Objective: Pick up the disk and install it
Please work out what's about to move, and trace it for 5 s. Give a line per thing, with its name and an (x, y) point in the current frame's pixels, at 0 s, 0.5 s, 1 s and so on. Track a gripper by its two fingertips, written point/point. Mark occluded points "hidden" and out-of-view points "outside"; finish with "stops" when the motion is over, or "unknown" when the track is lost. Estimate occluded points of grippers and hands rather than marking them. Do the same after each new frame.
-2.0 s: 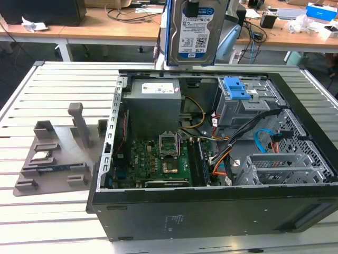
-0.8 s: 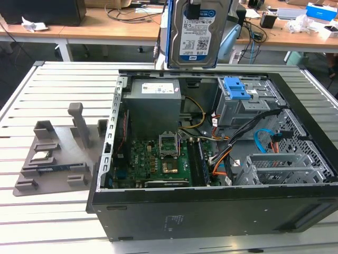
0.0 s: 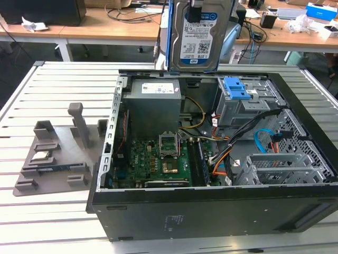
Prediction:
hard disk in blue caddy: (198, 33) (200, 38) (202, 41) (202, 43) (203, 45) (204, 47) (205, 50) (206, 52) (206, 55) (207, 57) (208, 61)
black two-finger gripper: (194, 22)/(193, 17) (196, 28)/(195, 22) (197, 32)/(196, 26) (198, 34)/(197, 28) (198, 36)/(197, 30) (199, 38)/(198, 32) (199, 41)/(198, 35) (200, 44)/(199, 38) (201, 47)/(199, 40) (202, 50)/(200, 43) (203, 53)/(201, 46)

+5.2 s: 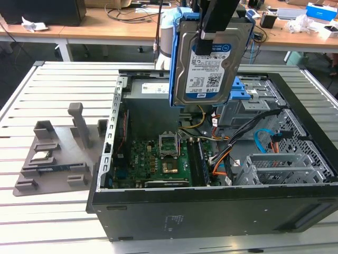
hard disk in blue caddy: (209, 62) (210, 67) (212, 72) (213, 77) (215, 82) (216, 87) (218, 92) (220, 97) (221, 103) (223, 107) (224, 111)
black two-finger gripper: (203, 55)/(202, 48) (205, 60)/(203, 53) (206, 66)/(205, 58) (208, 72)/(206, 64) (210, 78)/(207, 69) (211, 83)/(209, 74) (212, 88)/(210, 79) (214, 94)/(212, 84) (215, 100)/(213, 91) (217, 105)/(215, 95) (218, 109)/(216, 99)

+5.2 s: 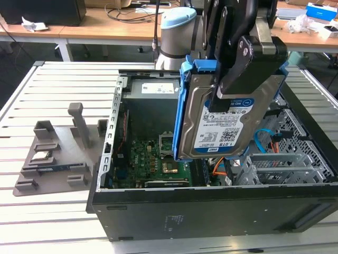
hard disk in blue caddy: (225, 112) (236, 112) (249, 113) (259, 113) (268, 113) (277, 113) (284, 113) (288, 114) (291, 115) (293, 116) (295, 117)
black two-finger gripper: (218, 111)/(216, 101) (230, 111)/(227, 101) (245, 112)/(241, 102) (256, 112)/(252, 102) (266, 112)/(261, 102) (276, 112)/(270, 102) (284, 112)/(278, 102) (288, 113)/(282, 103) (291, 114)/(285, 104) (293, 115)/(287, 105) (296, 116)/(289, 106)

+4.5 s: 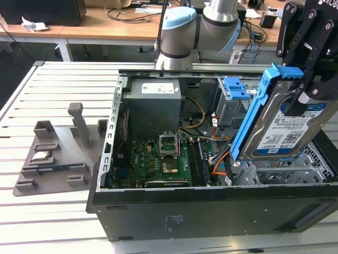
hard disk in blue caddy: (293, 116) (295, 117) (298, 118) (300, 120) (302, 121) (304, 120) (309, 122) (311, 123) stops
black two-finger gripper: (293, 115)/(287, 105) (296, 116)/(289, 106) (298, 117)/(292, 107) (301, 118)/(294, 108) (303, 120)/(296, 110) (306, 118)/(299, 109) (310, 120)/(302, 110) (311, 121)/(304, 111) stops

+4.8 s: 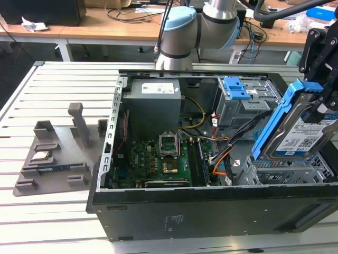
hard disk in blue caddy: (311, 124) (310, 126) (309, 129) (308, 132) (306, 134) (304, 137) (303, 139) (301, 143) (297, 148) (296, 149) (292, 153)
black two-finger gripper: (312, 123)/(304, 113) (311, 124)/(303, 115) (309, 127)/(302, 117) (308, 130)/(301, 120) (306, 133)/(299, 123) (304, 135)/(297, 126) (302, 138)/(296, 129) (299, 141)/(293, 132) (295, 147)/(289, 138) stops

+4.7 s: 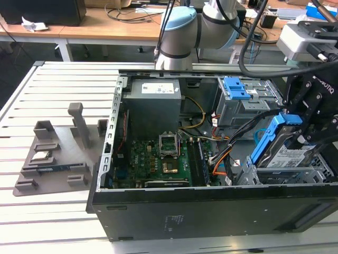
hard disk in blue caddy: (296, 149) (290, 155) (283, 161) (277, 167) (271, 172) stops
black two-finger gripper: (294, 149)/(288, 140) (293, 147)/(287, 140) (291, 146)/(287, 140) (290, 145)/(287, 140) (289, 143)/(286, 140) (289, 144)/(283, 140) (290, 146)/(280, 140) (291, 148)/(276, 141) (294, 147)/(281, 138) (299, 146)/(287, 135) (303, 145)/(293, 131)

